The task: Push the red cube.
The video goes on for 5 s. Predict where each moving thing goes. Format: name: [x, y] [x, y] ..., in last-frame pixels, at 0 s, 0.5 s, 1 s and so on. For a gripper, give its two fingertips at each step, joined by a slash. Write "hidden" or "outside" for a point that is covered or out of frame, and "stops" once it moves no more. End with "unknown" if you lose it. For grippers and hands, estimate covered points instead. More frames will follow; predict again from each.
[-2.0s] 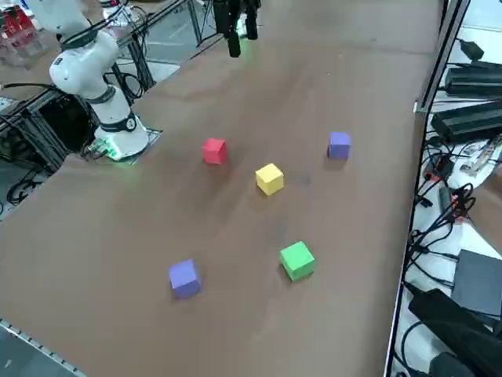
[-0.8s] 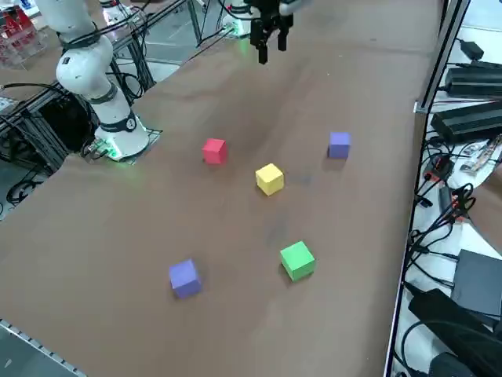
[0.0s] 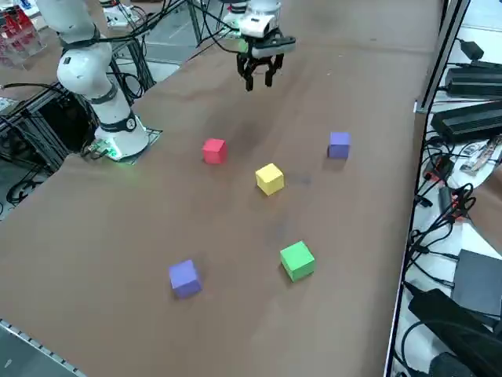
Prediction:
red cube: [214, 151] [214, 151] [214, 151] [214, 151] [214, 151] [214, 151] [214, 151] [214, 151] [209, 157] [204, 164] [197, 172]
gripper: [249, 91]/[268, 88] [239, 108]/[254, 107] [228, 120]/[243, 120] [221, 125]/[235, 126] [222, 131]/[234, 132] [221, 138]/[232, 139] [218, 142]/[230, 144] [216, 147]/[227, 150] [211, 153]/[222, 156] [205, 161]/[216, 164] [198, 169]/[209, 172]

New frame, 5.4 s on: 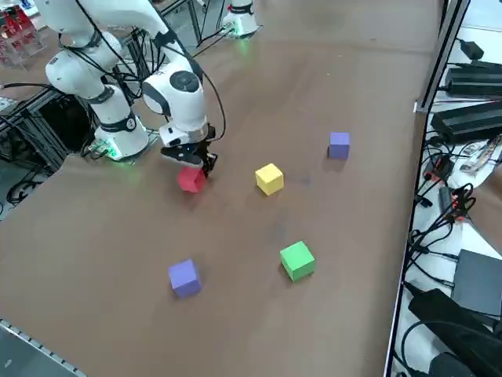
red cube: [191, 178] [182, 187] [173, 195] [164, 204] [156, 214] [148, 223] [139, 233] [130, 243] [123, 251] stops
gripper: [193, 174]/[204, 177] [185, 182]/[196, 185] [176, 189]/[187, 193] [165, 197]/[177, 200] [157, 207]/[169, 210] [148, 216]/[161, 220] [136, 228]/[148, 232] [130, 238]/[143, 242] [123, 244]/[137, 248] [119, 244]/[137, 248] [113, 232]/[143, 239]

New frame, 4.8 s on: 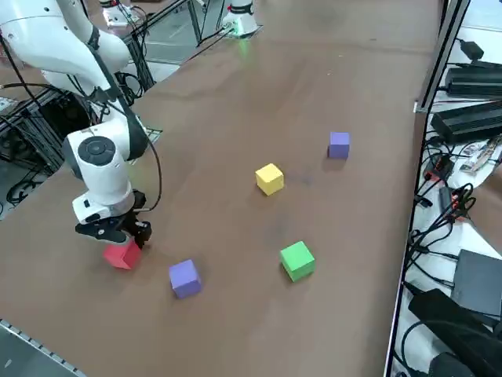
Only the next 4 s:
gripper: [118, 241]/[139, 246] [119, 219]/[150, 225] [160, 190]/[191, 191] [197, 169]/[225, 162] [227, 142]/[251, 130] [246, 116]/[262, 99] [262, 76]/[275, 58] [248, 60]/[262, 43] [236, 56]/[251, 39]

